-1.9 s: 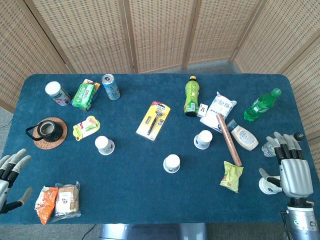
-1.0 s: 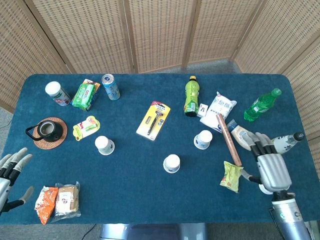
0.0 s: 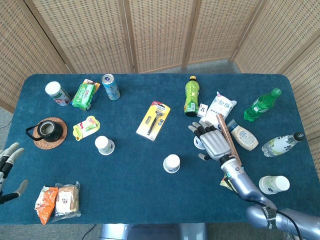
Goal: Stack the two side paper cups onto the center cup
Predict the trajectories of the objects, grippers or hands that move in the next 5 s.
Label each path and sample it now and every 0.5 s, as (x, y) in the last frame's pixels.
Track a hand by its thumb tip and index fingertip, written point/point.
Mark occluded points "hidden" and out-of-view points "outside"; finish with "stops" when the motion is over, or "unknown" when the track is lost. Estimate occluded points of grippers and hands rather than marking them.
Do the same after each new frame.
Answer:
white paper cup: (203, 140) (203, 140) (203, 140) (203, 141) (199, 145) (188, 154) (174, 159) (167, 161) (170, 160) stops
right robot hand: (199, 155)/(189, 127) (201, 151)/(193, 127) (202, 147)/(195, 132) (201, 147)/(196, 134) (198, 152)/(191, 139) (189, 162)/(180, 148) (175, 167)/(165, 154) (166, 169)/(157, 157) (168, 167)/(158, 155) (169, 169)/(158, 154) (170, 168)/(157, 148)

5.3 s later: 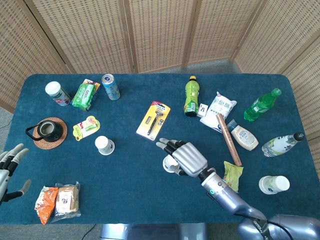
white paper cup: (105, 145) (105, 145) (105, 145) (105, 145) (105, 145) (105, 145) (105, 145) (105, 145) (105, 145) (105, 145) (114, 146)
left robot hand: (30, 181)/(28, 149) (33, 176)/(31, 145) (46, 169)/(48, 138) (63, 163)/(67, 133) (79, 158)/(85, 128) (92, 156)/(98, 126) (98, 156)/(103, 128) (99, 156)/(104, 129) (101, 155)/(106, 132) (101, 152)/(106, 134) (108, 153)/(115, 135)
right robot hand: (171, 167)/(157, 144) (197, 162)/(189, 134) (240, 160)/(246, 130) (240, 161)/(246, 130) (238, 162)/(244, 131) (238, 161)/(244, 130) (241, 159)/(248, 128) (241, 158)/(249, 127) (241, 158)/(250, 127) (241, 158)/(249, 127) (240, 159)/(247, 128)

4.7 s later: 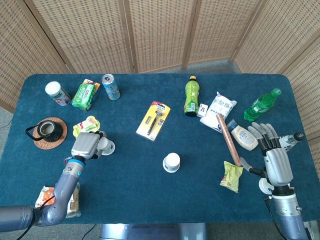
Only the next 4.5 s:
white paper cup: (105, 145) (119, 147) (150, 150) (167, 157) (172, 158) (174, 160) (173, 161) stops
left robot hand: (101, 152)/(106, 134) (114, 154)/(121, 135) (143, 157)/(153, 137) (159, 163)/(170, 143) (165, 164)/(175, 145) (167, 165)/(178, 146) (167, 167)/(181, 145) (159, 165)/(173, 140) (130, 163)/(143, 135) (101, 163)/(111, 133)
right robot hand: (241, 158)/(249, 127) (239, 159)/(246, 128) (244, 157)/(254, 125) (246, 157)/(262, 122) (246, 157)/(263, 122) (246, 157)/(263, 121) (247, 157)/(264, 121) (246, 158)/(262, 123) (242, 160)/(256, 125) (239, 161)/(251, 126)

